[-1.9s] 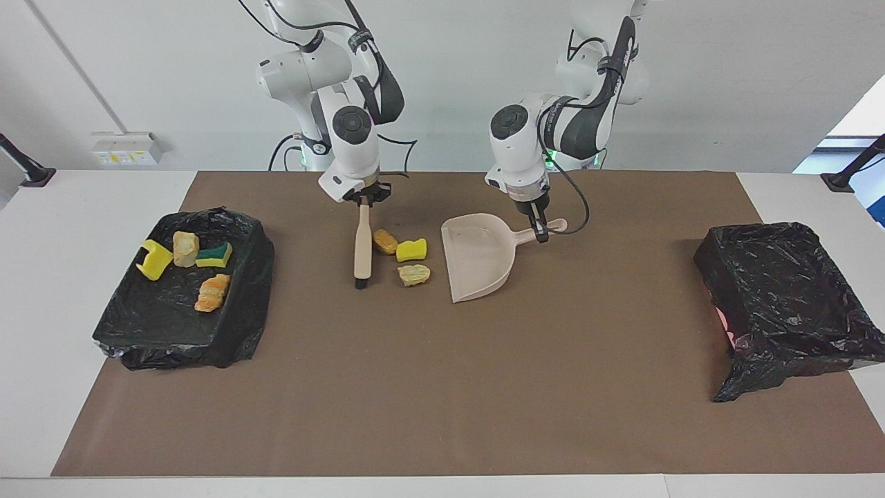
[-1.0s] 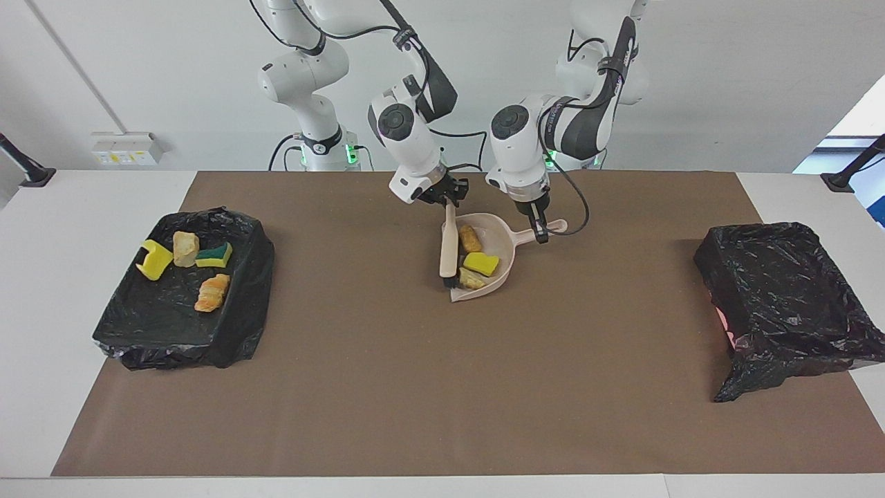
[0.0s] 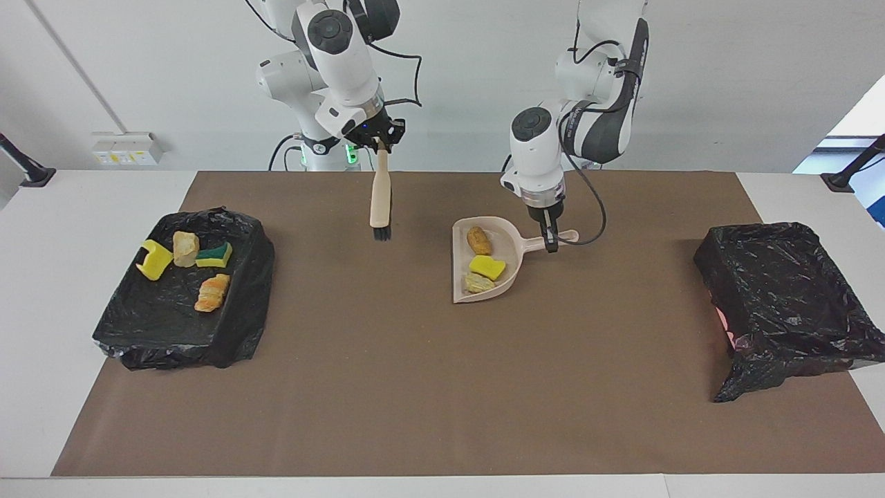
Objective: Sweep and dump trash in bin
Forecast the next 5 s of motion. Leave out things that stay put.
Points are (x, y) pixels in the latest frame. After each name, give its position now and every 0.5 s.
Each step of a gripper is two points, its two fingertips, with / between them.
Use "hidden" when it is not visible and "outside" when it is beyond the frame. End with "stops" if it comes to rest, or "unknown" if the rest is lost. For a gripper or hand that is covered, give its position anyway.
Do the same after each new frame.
beige hand brush with black bristles: (380, 194) (417, 194) (434, 204) (443, 206) stops
pale pink dustpan: (491, 256) (523, 257) (571, 254) (678, 260) (750, 261) (809, 261) (824, 264) (849, 262) (867, 259) (839, 262) (754, 286)
orange-brown nugget: (480, 241) (509, 239) (555, 237) (655, 242) (723, 243) (779, 242) (791, 247) (775, 272) (763, 292) (763, 292) hidden
yellow sponge piece: (487, 267) (519, 267) (570, 265) (682, 269) (754, 270) (812, 270) (821, 275) (819, 289) (819, 301) (826, 306) (826, 306)
pale beige food chunk: (478, 284) (512, 285) (564, 284) (684, 290) (758, 292) (816, 292) (825, 297) (819, 319) (813, 336) stops
robot's left gripper: (551, 241)/(553, 251) (590, 240)/(593, 251) (660, 236)/(666, 247) (741, 232)/(751, 242) (843, 224)/(858, 234) outside outside outside outside outside (833, 238)/(846, 250)
robot's right gripper: (379, 151)/(389, 150) (415, 159)/(425, 159) (437, 175)/(446, 175) (439, 177)/(449, 177) (429, 182)/(459, 183) (413, 195)/(448, 196) (361, 203)/(400, 205) (297, 202)/(340, 204) (258, 193)/(304, 196) (226, 174)/(276, 177) (220, 172)/(270, 175)

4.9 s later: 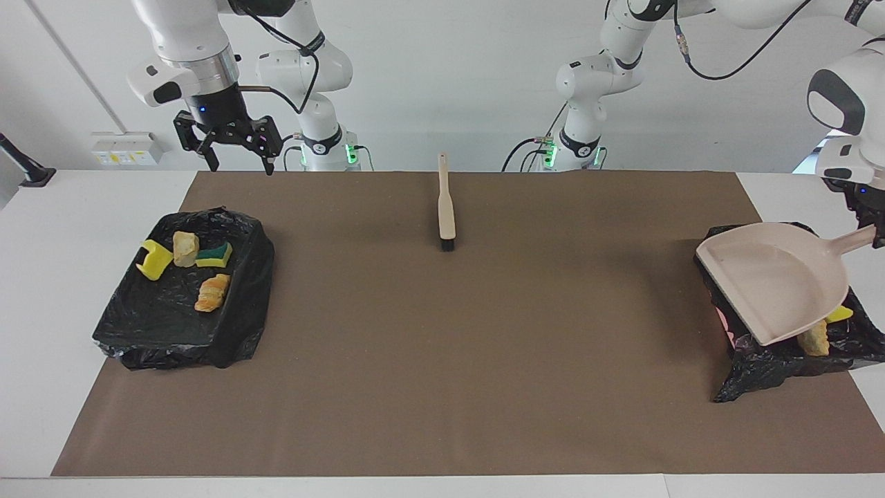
pale pink dustpan: (779, 277) (676, 315) (596, 331) (537, 341) (490, 351) (464, 358) (451, 356) stops
robot's left gripper: (867, 231)/(881, 243) (729, 257)/(743, 267) (635, 257)/(650, 265) (538, 269)/(553, 273) (489, 279)/(503, 281) (465, 291)/(478, 293) (451, 288)/(464, 289) (448, 286)/(461, 287) (447, 288)/(474, 290) (479, 285)/(522, 286) (559, 253)/(607, 256)
robot's right gripper: (218, 168)/(269, 172) (206, 173)/(254, 176) (215, 173)/(264, 176) (217, 173)/(267, 176) (219, 173)/(269, 176) (218, 173)/(268, 176) (217, 172)/(267, 176) (219, 172)/(269, 175) (209, 163)/(258, 167) (198, 154)/(249, 158) (192, 157)/(244, 162)

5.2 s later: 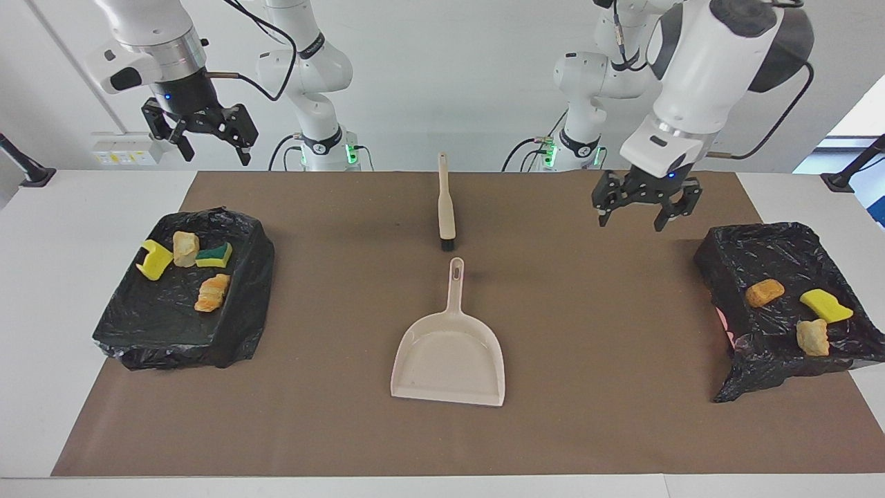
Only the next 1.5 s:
robot's left gripper: (601, 225)/(652, 229) (660, 170)/(712, 173) (657, 166)/(707, 168) (664, 166)/(714, 168)

